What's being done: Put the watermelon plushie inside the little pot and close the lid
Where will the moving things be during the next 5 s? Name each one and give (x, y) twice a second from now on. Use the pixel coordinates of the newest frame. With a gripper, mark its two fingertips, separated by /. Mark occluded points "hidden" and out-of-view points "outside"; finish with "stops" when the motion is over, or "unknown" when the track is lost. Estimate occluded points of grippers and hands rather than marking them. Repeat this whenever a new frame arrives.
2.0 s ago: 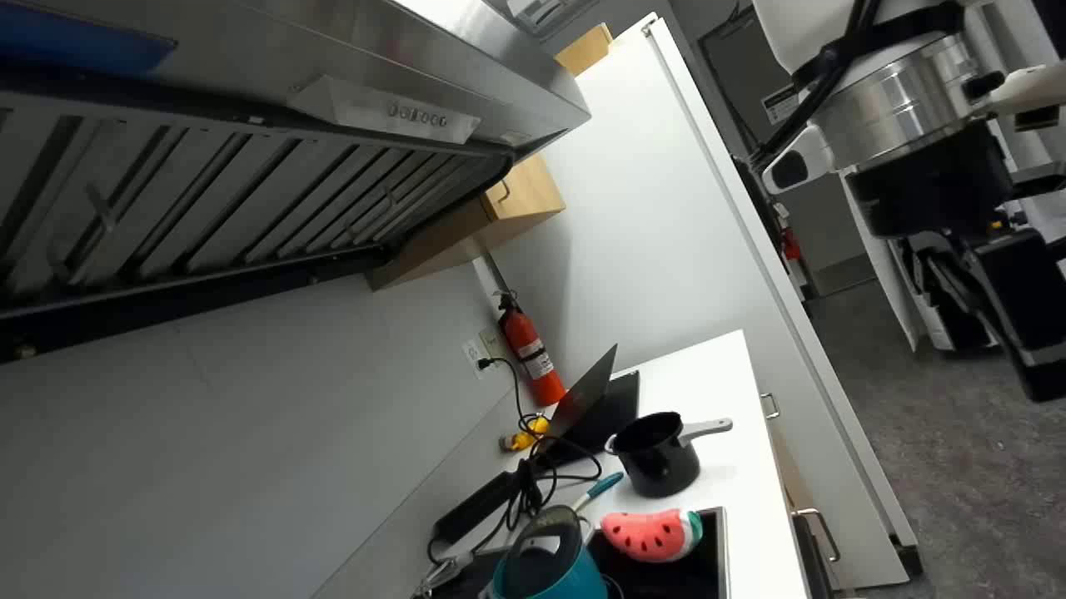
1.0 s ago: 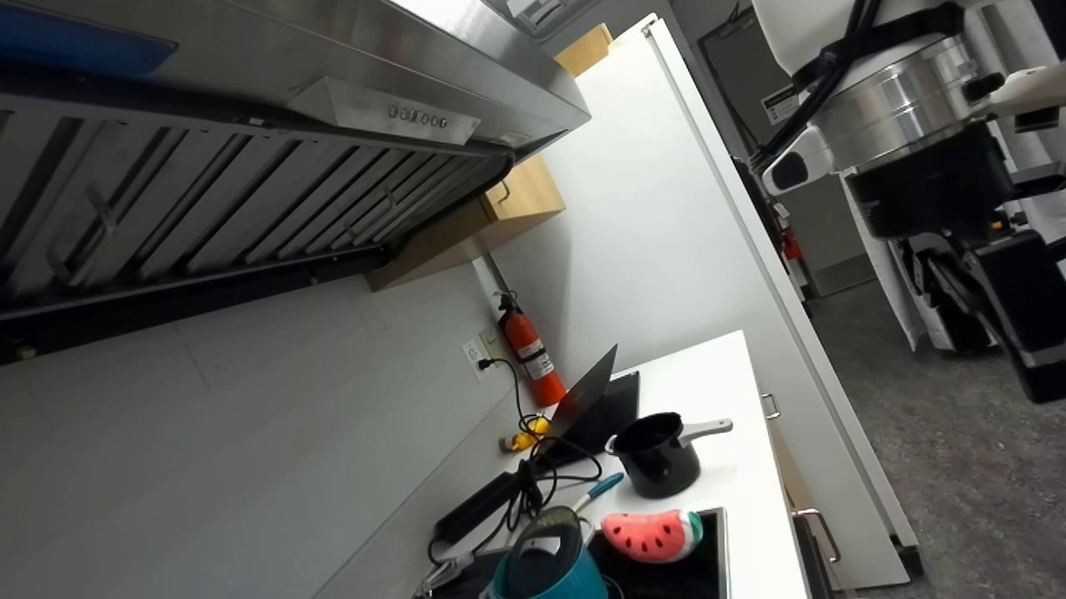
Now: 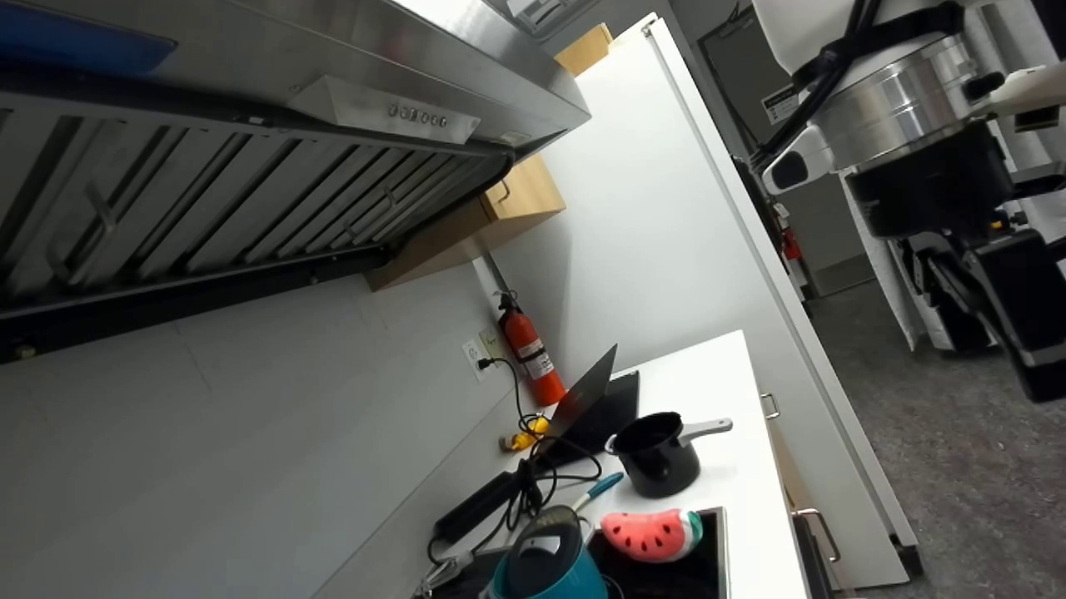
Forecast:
gripper: (973, 345)/(1048, 391) (973, 346)/(1048, 392) (946, 358)/(1009, 408) (872, 375)/(912, 427) (795, 390)/(822, 445) (743, 410)/(759, 468) (729, 417)/(739, 475) (738, 429)/(752, 490) (705, 460)/(710, 522) (675, 474)/(667, 532) (668, 504)/(657, 550)

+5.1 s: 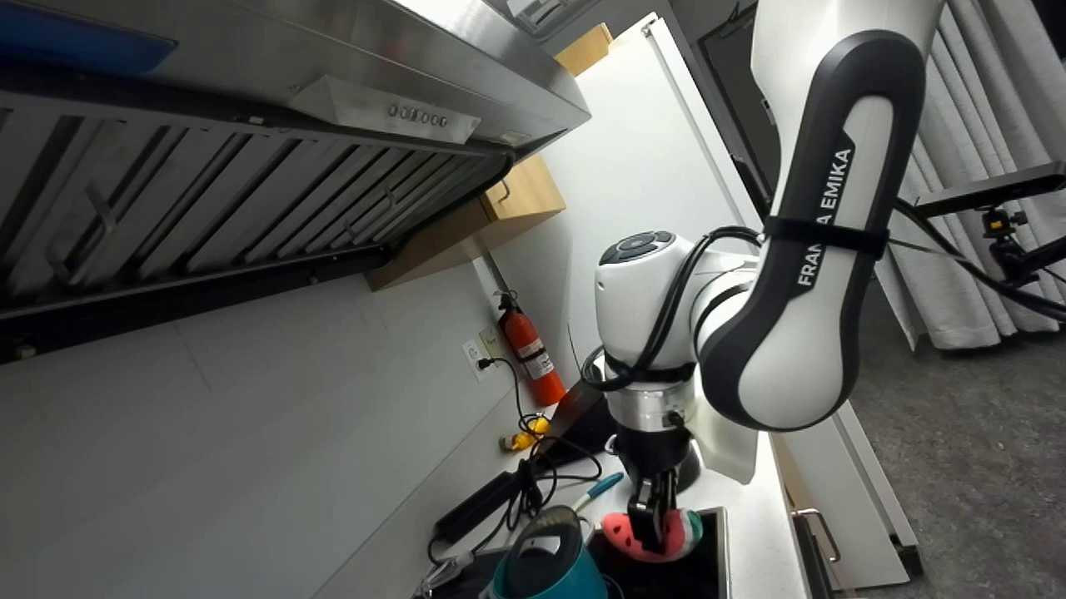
watermelon plushie: (651, 536) (647, 523) (635, 466) (623, 406) (639, 388) (660, 396) (658, 395) (648, 403) (642, 418) (644, 425) (645, 430)
gripper: (667, 508)/(656, 550) (658, 520)/(655, 529) (620, 485)/(618, 490) (612, 390)/(609, 395) (650, 387)/(647, 392) (676, 400)/(673, 404) (668, 396)/(665, 400) (657, 403)/(655, 407) (653, 415)/(646, 431) (660, 407)/(644, 450) (657, 403)/(639, 451)

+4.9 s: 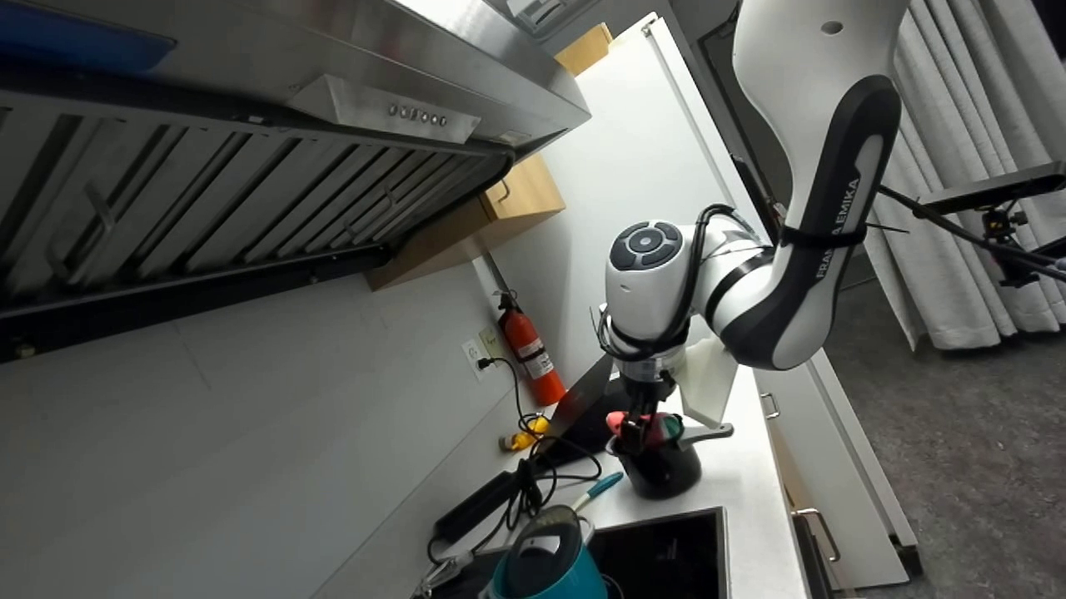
watermelon plushie: (645, 429) (645, 433) (645, 433) (645, 433) (645, 433) (645, 433) (645, 433) (645, 434) (646, 438) (653, 448) (645, 452)
gripper: (659, 403)/(640, 450) (649, 408)/(630, 456) (628, 421)/(605, 472) (629, 407)/(607, 457) (641, 384)/(622, 431) (648, 382)/(636, 411) (650, 409)/(650, 411) (654, 423)/(654, 423) (656, 426)/(656, 426) (677, 469)/(677, 469) (669, 467)/(669, 468)

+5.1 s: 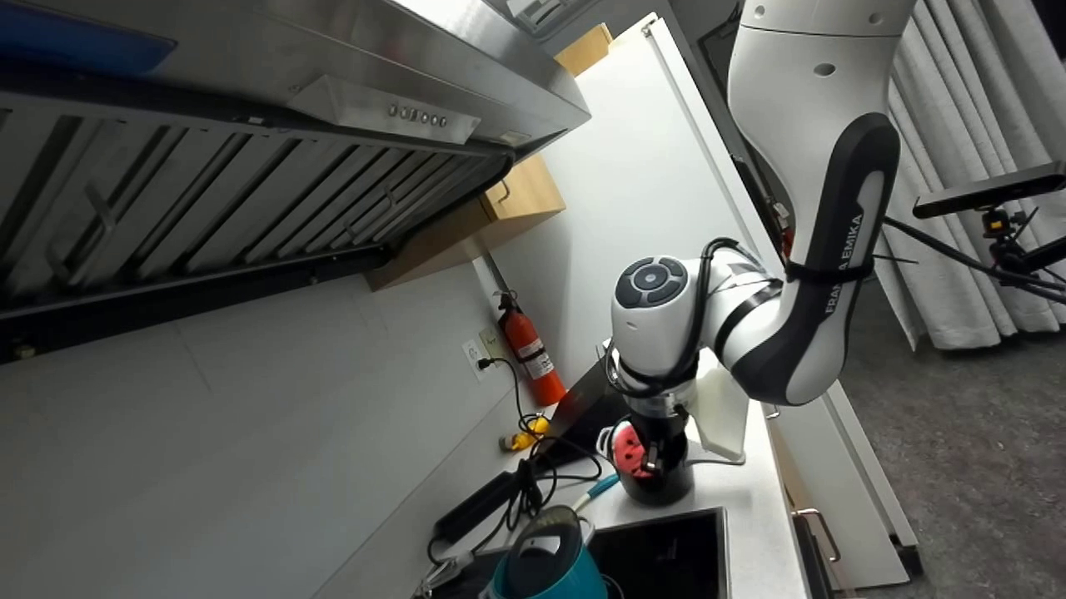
glass pot lid: (543, 549) (543, 549) (543, 549) (543, 549) (543, 549) (543, 549) (543, 549) (543, 549) (543, 549) (543, 543) (551, 487)
gripper: (663, 463)/(663, 464) (632, 443)/(632, 443) (602, 435)/(602, 435) (578, 443)/(578, 444) (550, 450)/(547, 460) (532, 467)/(519, 516) (526, 485)/(510, 558) (537, 505)/(525, 577) (537, 530)/(532, 561) (533, 534)/(531, 546) (539, 480)/(537, 489)

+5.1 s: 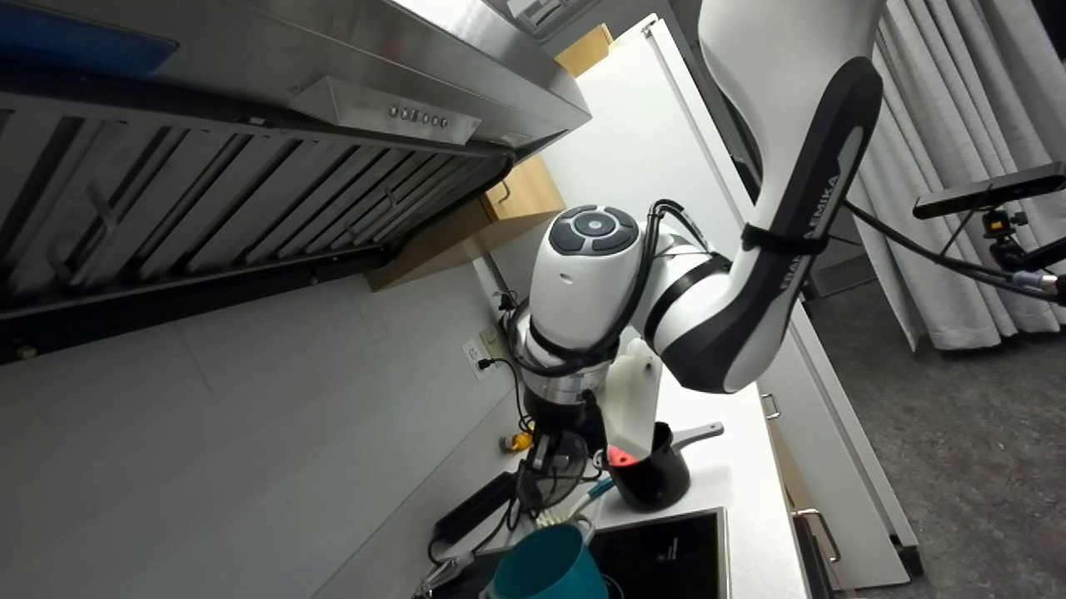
watermelon plushie: (636, 456) (636, 456) (636, 456) (636, 456) (636, 456) (633, 457) (628, 458) (625, 458) (621, 461) (617, 465) (613, 469)
small black pot: (648, 466) (648, 466) (648, 466) (648, 466) (648, 466) (644, 467) (639, 467) (637, 466) (633, 470) (629, 474) (625, 479)
glass pot lid: (553, 471) (584, 454) (615, 437) (639, 425) (645, 427) (644, 432) (634, 435) (623, 437) (618, 443) (615, 450) (611, 458)
gripper: (543, 460)/(540, 469) (573, 410)/(570, 417) (618, 402)/(613, 408) (633, 418)/(628, 425) (641, 415)/(637, 421) (640, 423)/(636, 429) (630, 424)/(625, 430) (619, 425)/(614, 431) (622, 435)/(615, 443) (629, 423)/(604, 453) (630, 423)/(600, 462)

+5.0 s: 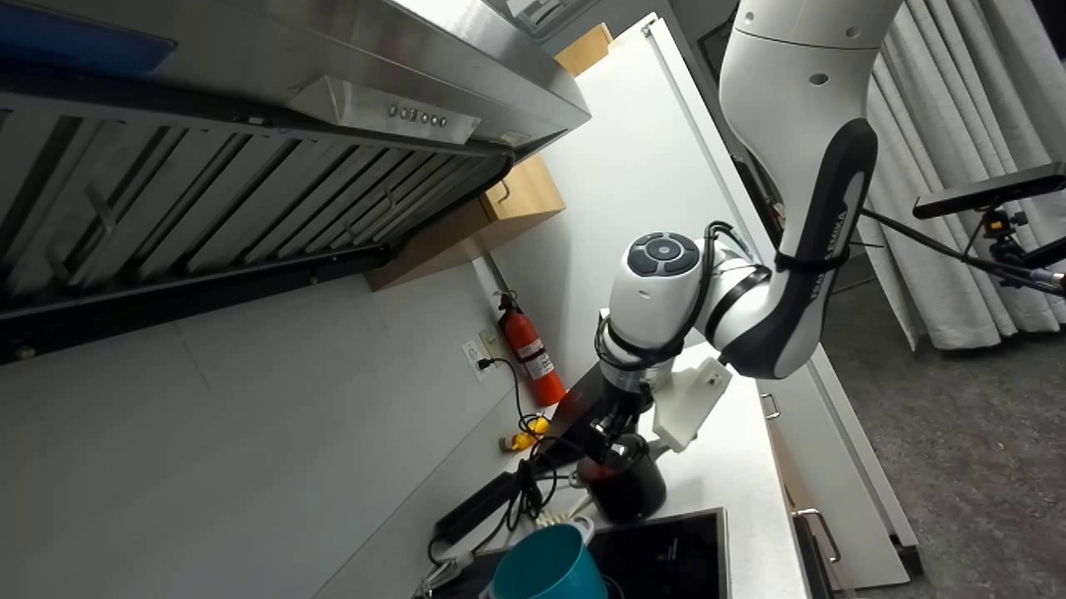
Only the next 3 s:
gripper: (630, 423)/(600, 462) (612, 417)/(583, 457) (604, 434)/(577, 484) (638, 451)/(609, 516) (699, 406)/(666, 476) (743, 355)/(707, 427) (753, 342)/(715, 414)

